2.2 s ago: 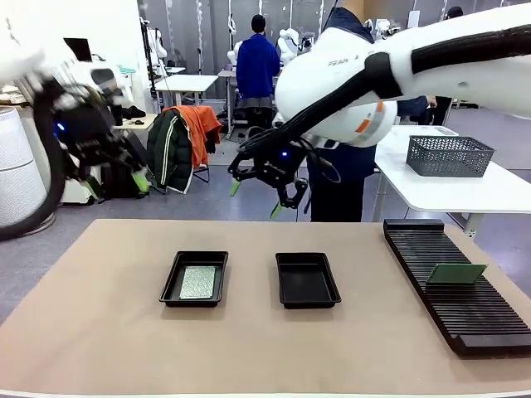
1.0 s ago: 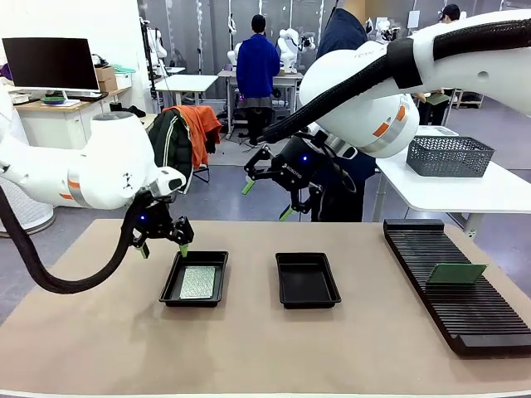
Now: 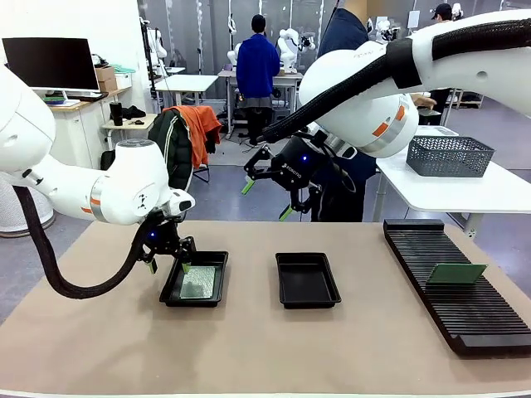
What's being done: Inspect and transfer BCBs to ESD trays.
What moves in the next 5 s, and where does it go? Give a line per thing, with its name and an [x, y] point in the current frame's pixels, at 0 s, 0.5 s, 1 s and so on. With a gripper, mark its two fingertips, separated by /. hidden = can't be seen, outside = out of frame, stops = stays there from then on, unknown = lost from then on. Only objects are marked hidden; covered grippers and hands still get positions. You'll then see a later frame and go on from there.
black plastic tray: [195, 279] [195, 279] [193, 279] [190, 280] [190, 280] [186, 277] [177, 270] [145, 260] [110, 260] [100, 266] [98, 272]
silvery green circuit board: [197, 282] [197, 282] [197, 282] [193, 284] [193, 284] [190, 281] [180, 275] [150, 265] [115, 265] [106, 271] [104, 277]
robot's left gripper: [183, 273]/[157, 272] [179, 277]/[164, 276] [173, 276]/[170, 276] [172, 277]/[171, 276] [172, 277]/[171, 277] [171, 277]/[170, 277] [163, 270]/[162, 270] [130, 257]/[129, 257] [89, 257]/[88, 257] [81, 263]/[80, 263] [80, 270]/[79, 270]

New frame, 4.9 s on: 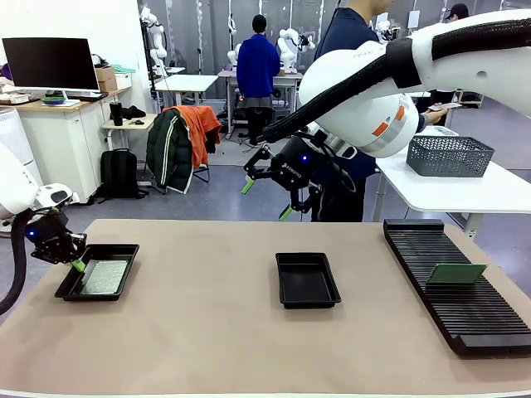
robot's left gripper: [80, 269]/[79, 270] [87, 268]/[74, 271] [88, 263]/[61, 269] [83, 254]/[50, 259] [75, 232]/[38, 234] [76, 225]/[40, 226] stops
robot's right gripper: [279, 217]/[246, 192] [279, 217]/[246, 192] [279, 217]/[246, 192] [279, 217]/[246, 192] [279, 217]/[246, 192] [279, 217]/[246, 192] [279, 217]/[246, 192] [279, 217]/[246, 192] [279, 217]/[246, 192] [347, 187]/[313, 171] [475, 140]/[473, 146]

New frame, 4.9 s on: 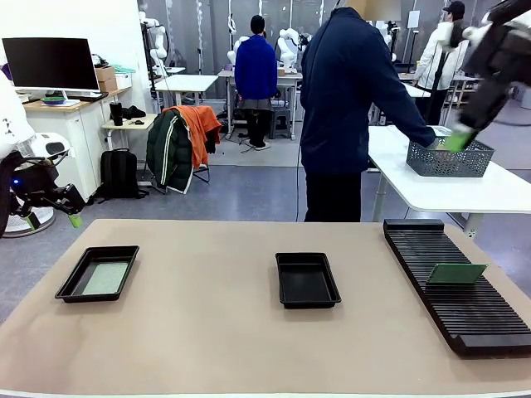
robot's right gripper: [457, 149]/[447, 150] [514, 120]/outside outside outside [505, 146]/outside [478, 210]/[506, 237] [470, 228]/[492, 256] [459, 243]/[477, 271] [453, 254]/[468, 282] [455, 260]/[466, 283] [457, 266]/[465, 283]

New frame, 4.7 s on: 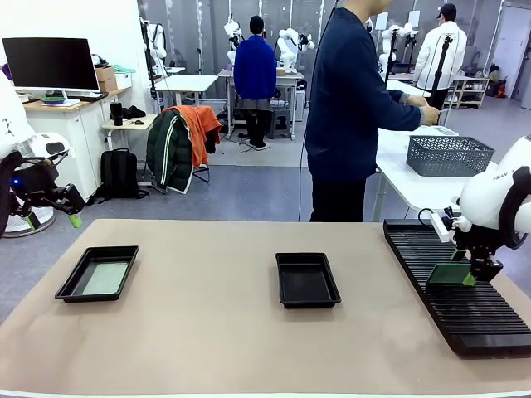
green circuit board: [456, 274] [456, 274] [456, 274] [456, 274] [455, 274] [455, 274] [463, 258] [480, 220] [504, 157] [517, 113] [515, 110]
robot's right gripper: [456, 262]/[466, 283] [458, 269]/[464, 283] [458, 271]/[462, 279] [459, 274]/[459, 276] [458, 273]/[458, 274] [458, 273]/[458, 274] [458, 273]/[458, 274] [478, 227]/[479, 228] [529, 148]/outside outside outside

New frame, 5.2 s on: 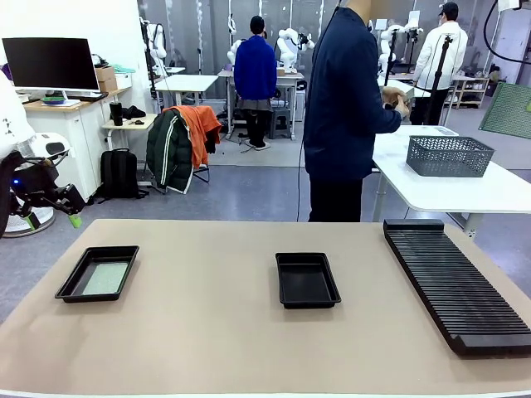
green circuit board: [514, 110] [461, 155] [377, 221] [322, 246] [307, 258] [303, 266] [299, 274] [298, 278] [301, 281] [303, 285] [303, 285]
robot's right gripper: outside [467, 152]/[466, 152] [377, 221]/[376, 221] [322, 245]/[322, 244] [308, 259]/[307, 258] [303, 269]/[303, 268] [300, 273]/[299, 273] [301, 278]/[297, 275] [308, 281]/[295, 272] [320, 277]/[297, 265] [342, 262]/[309, 254]

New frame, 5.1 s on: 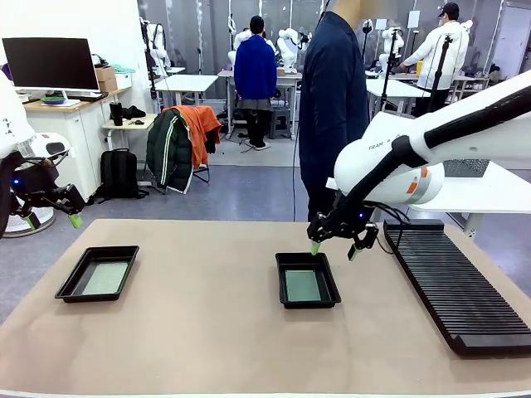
robot's left gripper: [76, 226]/[39, 227] [76, 226]/[39, 227] [76, 226]/[39, 227] [76, 226]/[39, 227] [77, 226]/[40, 227] [157, 208]/[118, 204] [247, 247]/[208, 241] [293, 276]/[255, 272] [300, 282]/[265, 278] [295, 282]/[270, 279] [288, 280]/[274, 279]
robot's right gripper: [347, 259]/[313, 252] [356, 255]/[321, 250] [356, 255]/[321, 250] [356, 255]/[321, 250] [356, 255]/[321, 250] [392, 234]/[361, 216] [456, 228]/[430, 202] stops

